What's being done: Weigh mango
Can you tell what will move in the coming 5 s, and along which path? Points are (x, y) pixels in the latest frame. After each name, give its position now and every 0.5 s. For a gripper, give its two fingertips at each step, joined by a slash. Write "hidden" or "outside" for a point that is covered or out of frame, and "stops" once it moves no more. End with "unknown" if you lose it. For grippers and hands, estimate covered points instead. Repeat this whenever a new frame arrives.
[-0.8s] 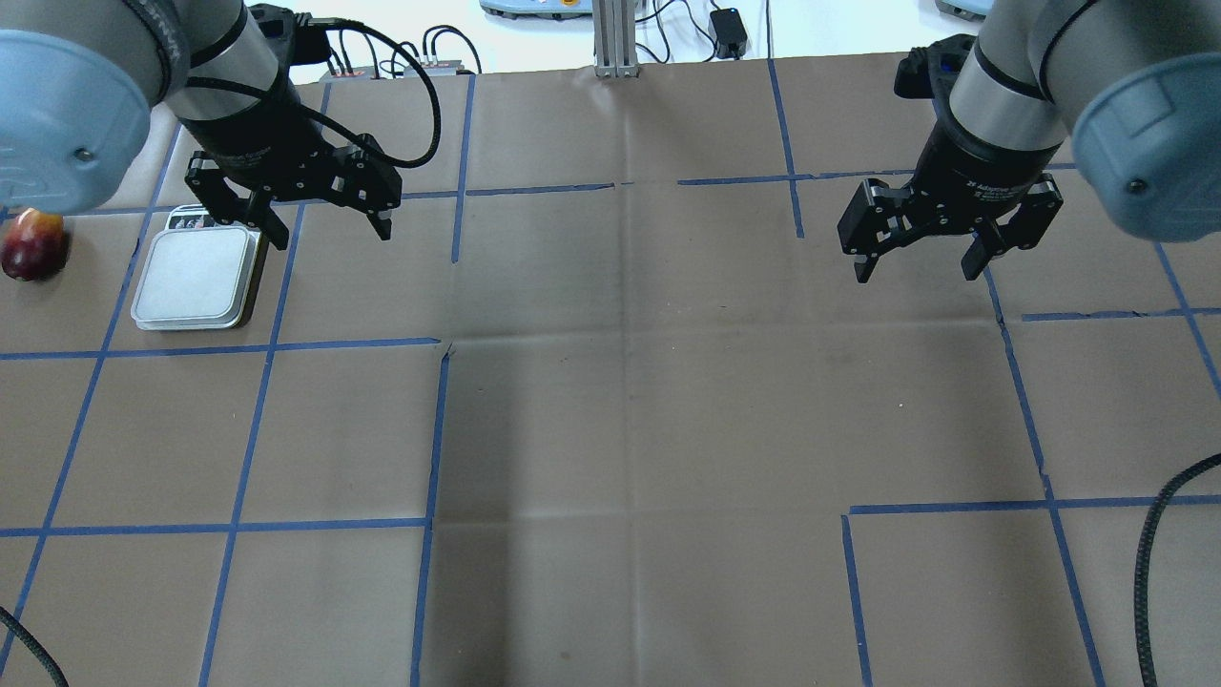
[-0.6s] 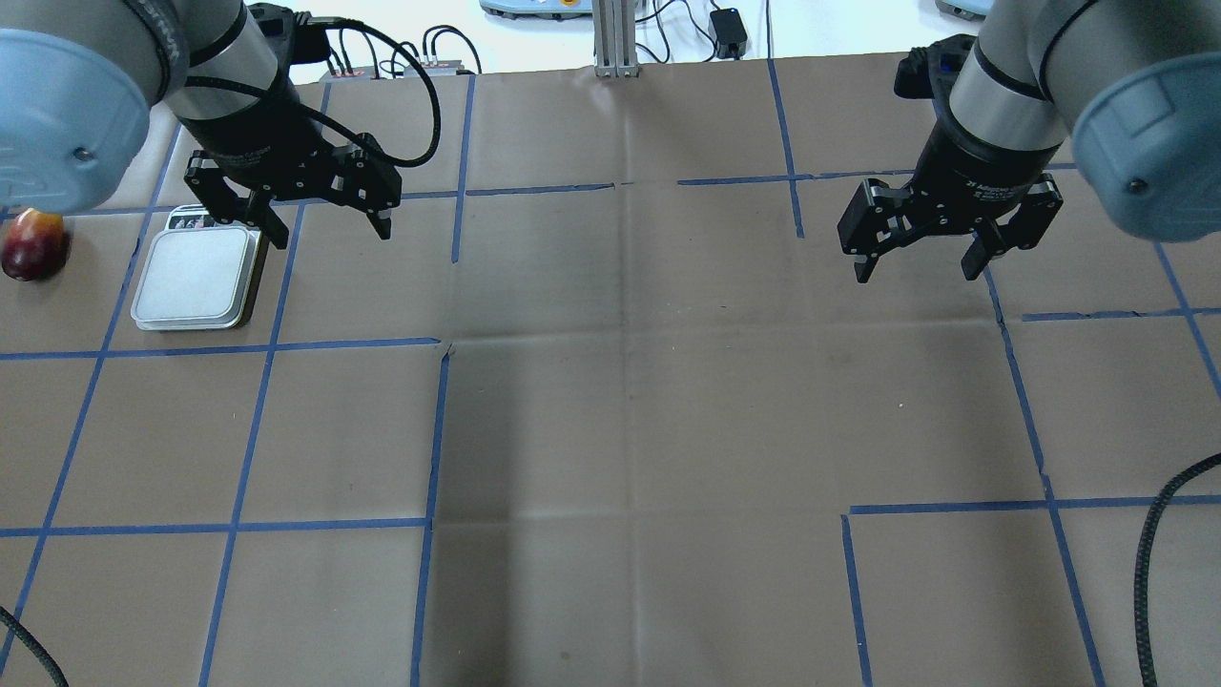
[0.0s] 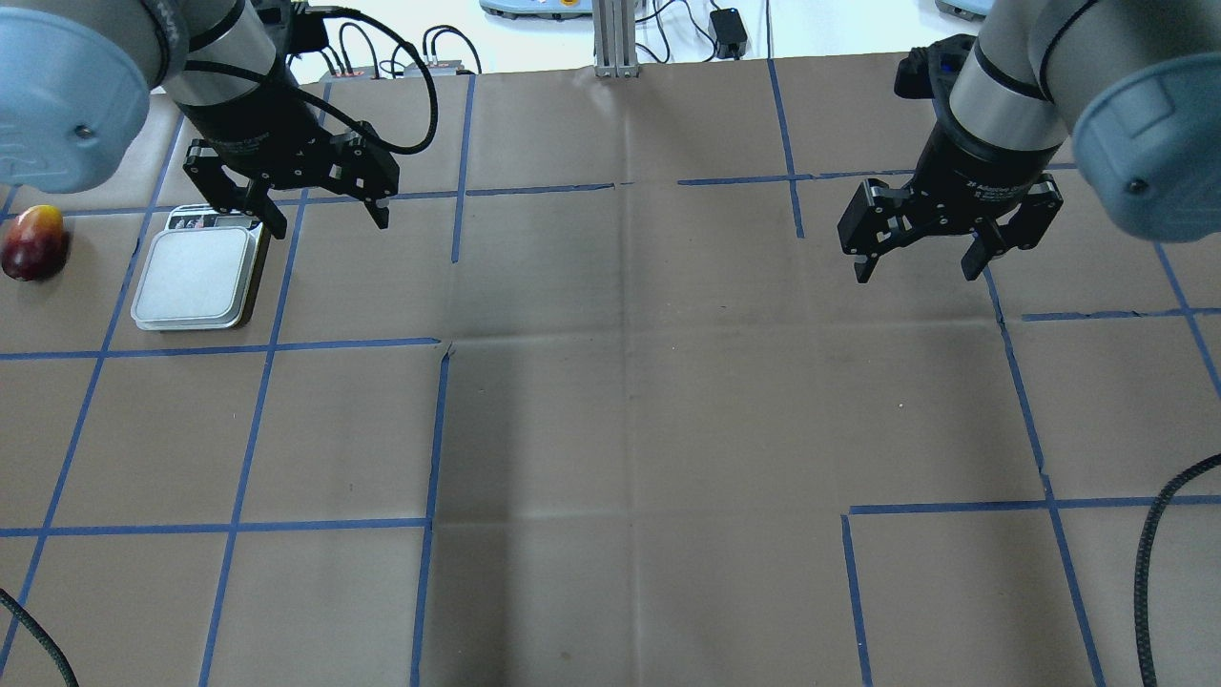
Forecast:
red and yellow mango: (34, 244) (34, 244) (34, 244) (34, 244) (34, 244) (34, 244) (35, 244) (36, 243) (43, 237) (70, 216) (96, 194)
robot's left gripper: (291, 241)/(390, 233) (221, 229)/(316, 216) (12, 201)/(97, 191) outside outside/(23, 187) outside/(47, 225) (11, 258)/(68, 242) (19, 261)/(75, 246) (20, 253)/(61, 242) outside/(36, 193) (78, 203)/(125, 189)

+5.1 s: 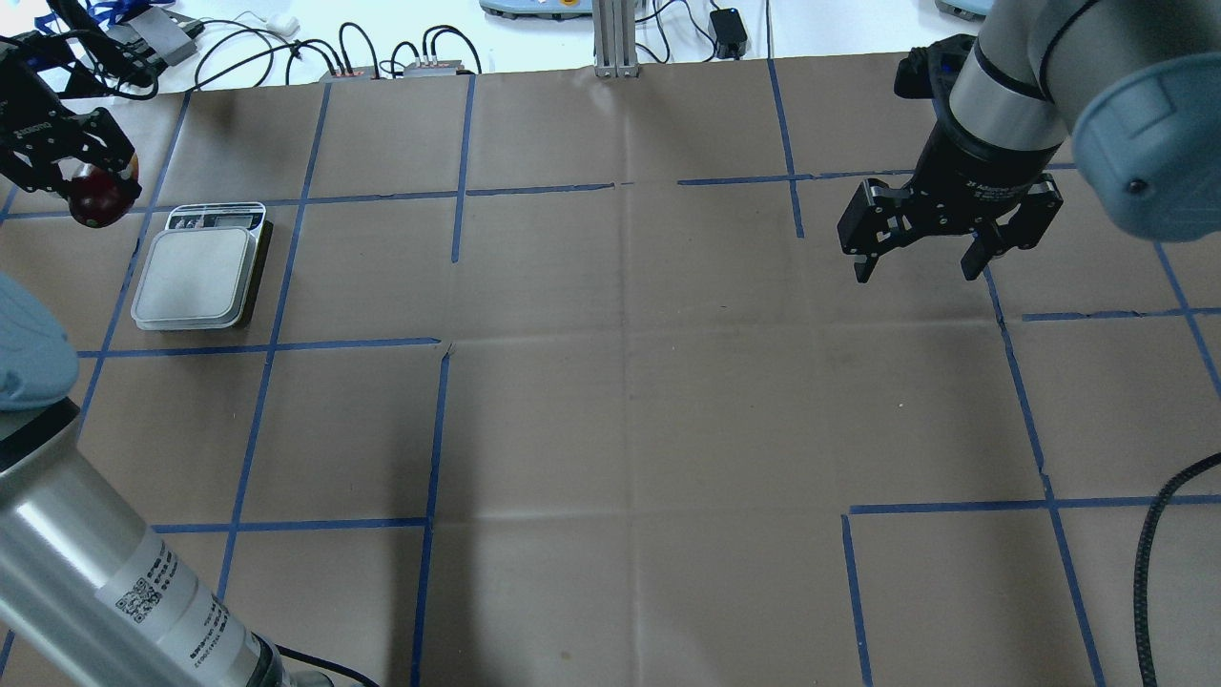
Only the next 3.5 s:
red and yellow mango: (103, 189) (138, 221) (172, 252) stops
robot's left gripper: (90, 211)/(138, 197) (135, 252)/(182, 244) (160, 273)/(205, 266) (135, 251)/(202, 242) (123, 207)/(203, 196) (243, 182)/(334, 165) (318, 201)/(415, 184) (321, 230)/(419, 218)

